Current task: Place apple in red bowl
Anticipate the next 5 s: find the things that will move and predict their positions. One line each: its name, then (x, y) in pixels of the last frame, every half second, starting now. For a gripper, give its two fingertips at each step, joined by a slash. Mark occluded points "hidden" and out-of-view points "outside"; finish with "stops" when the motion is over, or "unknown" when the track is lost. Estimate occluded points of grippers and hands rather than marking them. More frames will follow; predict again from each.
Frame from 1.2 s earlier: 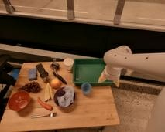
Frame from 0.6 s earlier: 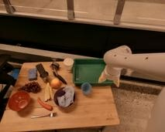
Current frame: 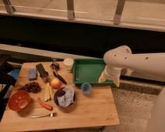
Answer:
robot's right gripper: (102, 81)/(119, 85) (102, 81)/(119, 85) (102, 81)/(119, 84) (92, 75)/(109, 77) (88, 74)/(104, 76) (84, 76)/(100, 76) (66, 75)/(82, 74) (58, 74)/(74, 73) (57, 77)/(73, 76) (52, 81)/(67, 79) (51, 82)/(66, 81)

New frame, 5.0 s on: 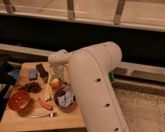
yellow-red apple: (56, 84) (56, 84) (54, 83) (54, 81) (53, 79) (48, 81) (41, 84) (37, 86) (24, 93) (18, 97) (18, 100)
robot's right gripper: (51, 82)/(66, 81) (50, 84)/(63, 82) (55, 83)/(58, 82) (55, 83)/(58, 82) (54, 80)/(58, 79) (53, 76)/(56, 76) (41, 84)/(45, 83) (41, 84)/(45, 83) (27, 91)/(31, 89) (15, 97)/(21, 93) (15, 99)/(32, 90)

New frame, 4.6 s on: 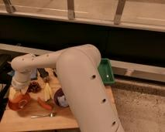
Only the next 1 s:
yellow-red apple: (17, 98) (19, 100) (21, 102)
robot's right gripper: (15, 98)/(24, 93) (15, 99)/(32, 90) (15, 96)/(33, 87)

